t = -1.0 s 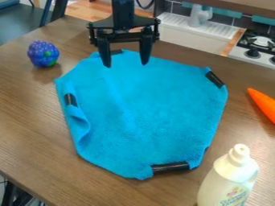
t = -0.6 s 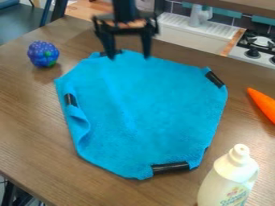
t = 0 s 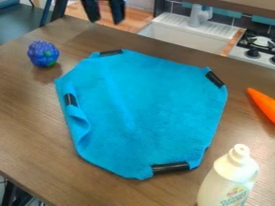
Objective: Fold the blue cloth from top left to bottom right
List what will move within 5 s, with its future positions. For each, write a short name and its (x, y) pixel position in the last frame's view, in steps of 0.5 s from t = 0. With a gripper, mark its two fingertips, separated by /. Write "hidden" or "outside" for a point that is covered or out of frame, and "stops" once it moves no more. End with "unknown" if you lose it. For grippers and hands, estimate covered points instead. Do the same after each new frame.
blue cloth: (141, 111) (141, 111) (141, 111) (141, 111) (141, 111) (141, 110) (137, 102) (139, 105) (138, 117) (140, 124) (139, 128)
black robot gripper: (95, 22)/(118, 24) (94, 25)/(110, 32) (95, 31)/(108, 40) (100, 40)/(112, 50) (104, 52)/(114, 59) (107, 54)/(111, 57) (106, 31)/(109, 33) (110, 43)/(113, 46) (114, 71)/(116, 74) (124, 99)/(126, 103) (131, 138)/(132, 144)

